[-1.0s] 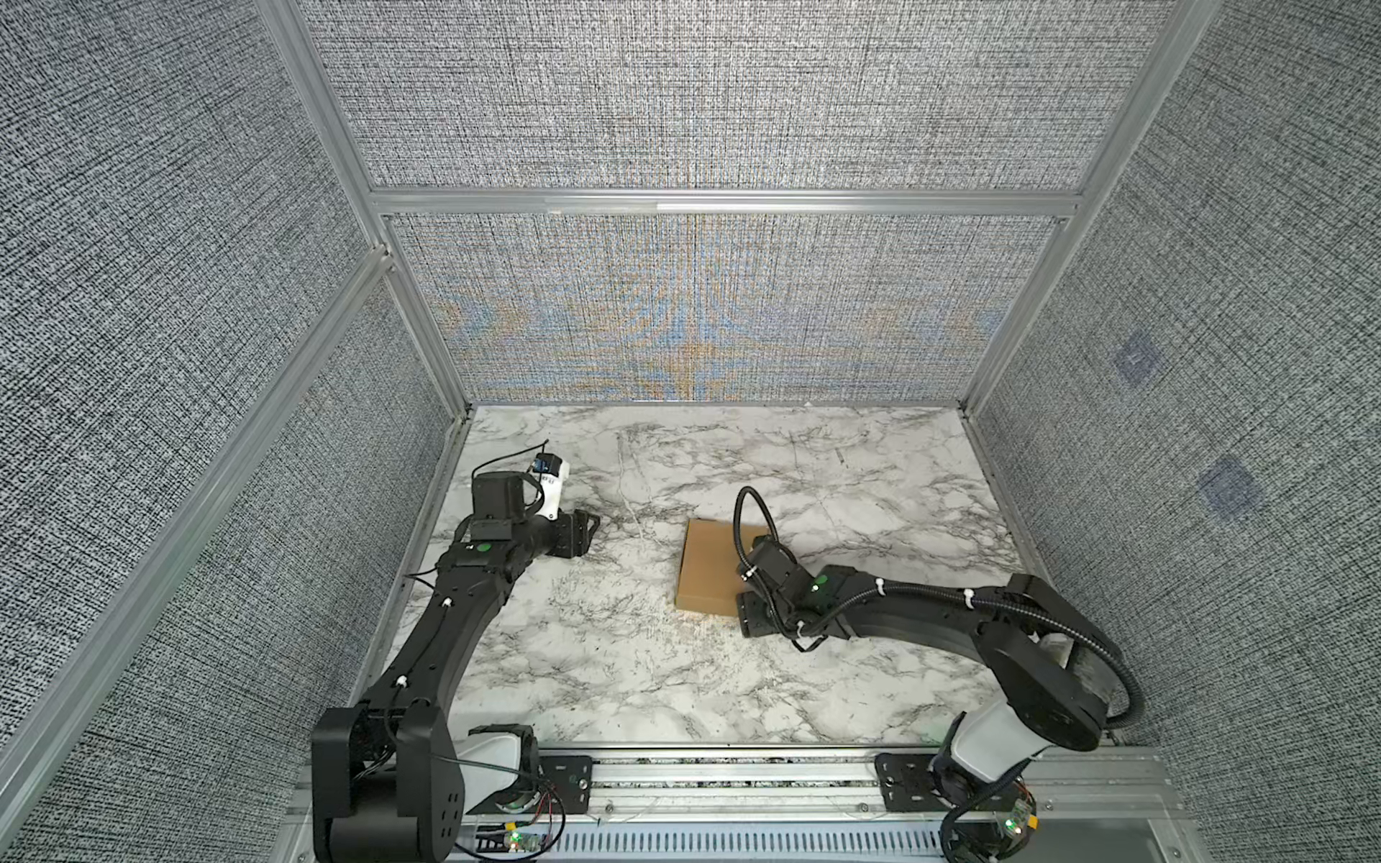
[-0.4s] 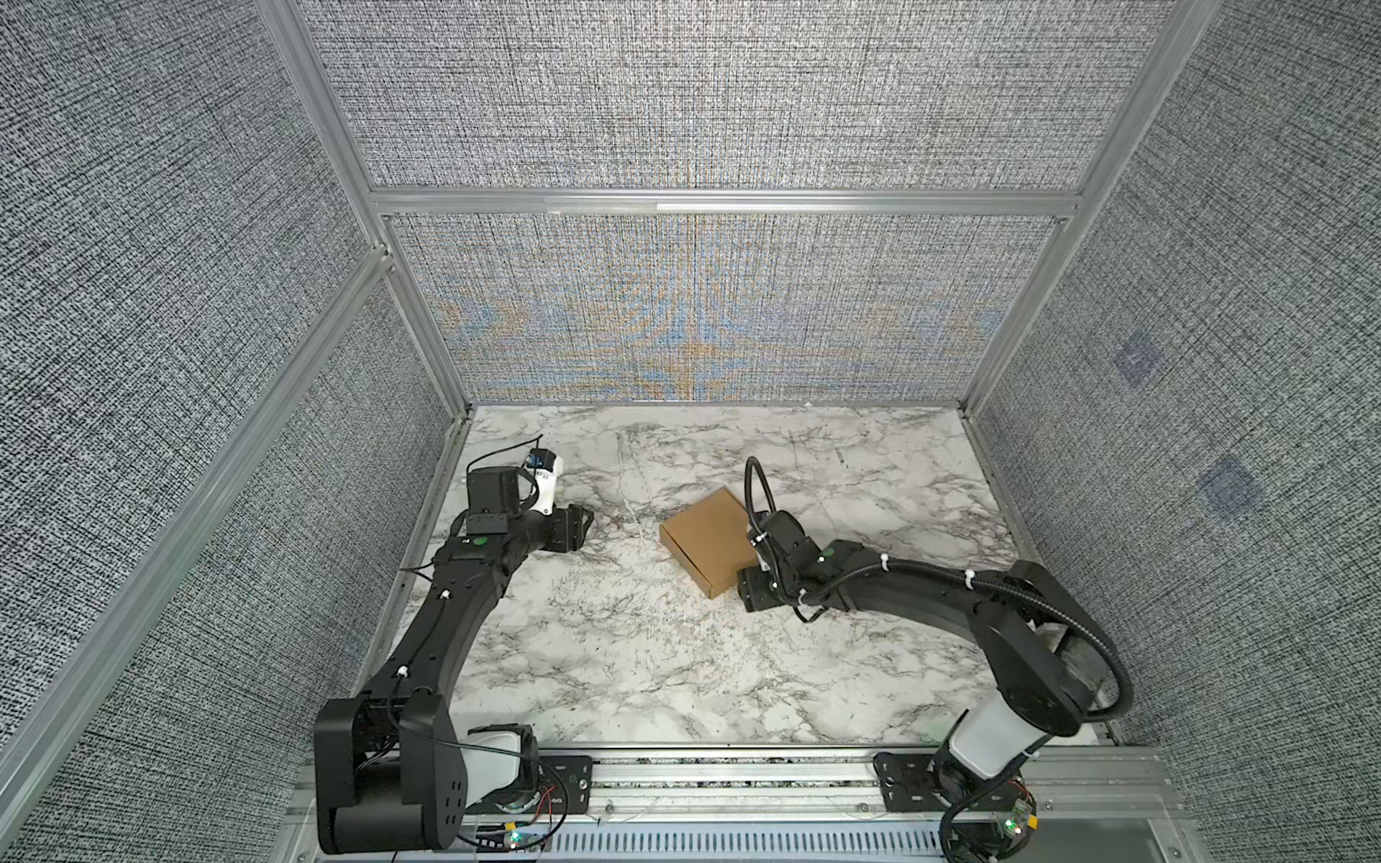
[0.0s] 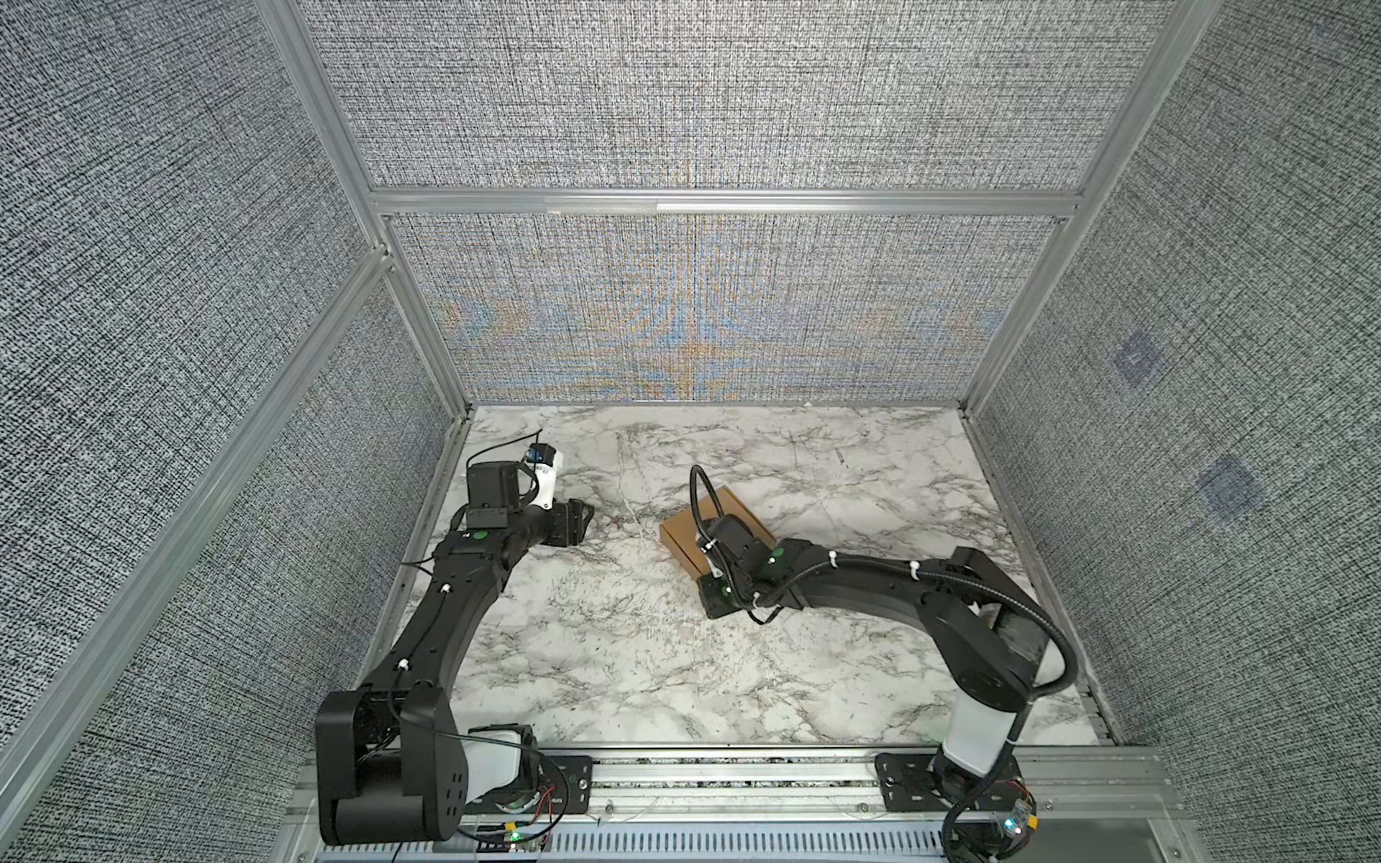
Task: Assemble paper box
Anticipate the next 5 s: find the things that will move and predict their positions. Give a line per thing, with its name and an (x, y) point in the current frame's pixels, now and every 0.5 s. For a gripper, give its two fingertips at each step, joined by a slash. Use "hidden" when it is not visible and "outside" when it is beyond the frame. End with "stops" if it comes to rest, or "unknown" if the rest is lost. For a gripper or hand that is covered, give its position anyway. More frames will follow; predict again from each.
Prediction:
brown cardboard box: (712, 539) (714, 517) stops
robot's left gripper: (558, 507)/(591, 511) (555, 506)/(590, 510) (556, 506)/(590, 511) (555, 507)/(590, 511) (555, 509)/(590, 513) (547, 508)/(588, 513) (542, 508)/(591, 520) (538, 513)/(587, 523) (525, 539)/(578, 546) (515, 521)/(569, 524) (514, 521)/(568, 524)
robot's right gripper: (706, 597)/(713, 595) (689, 563)/(695, 561) (691, 560)/(696, 558) (721, 560)/(727, 559) (732, 554)/(738, 553) (739, 559)/(746, 558) (813, 547)/(848, 542) (885, 555)/(942, 557) (902, 520)/(959, 525) stops

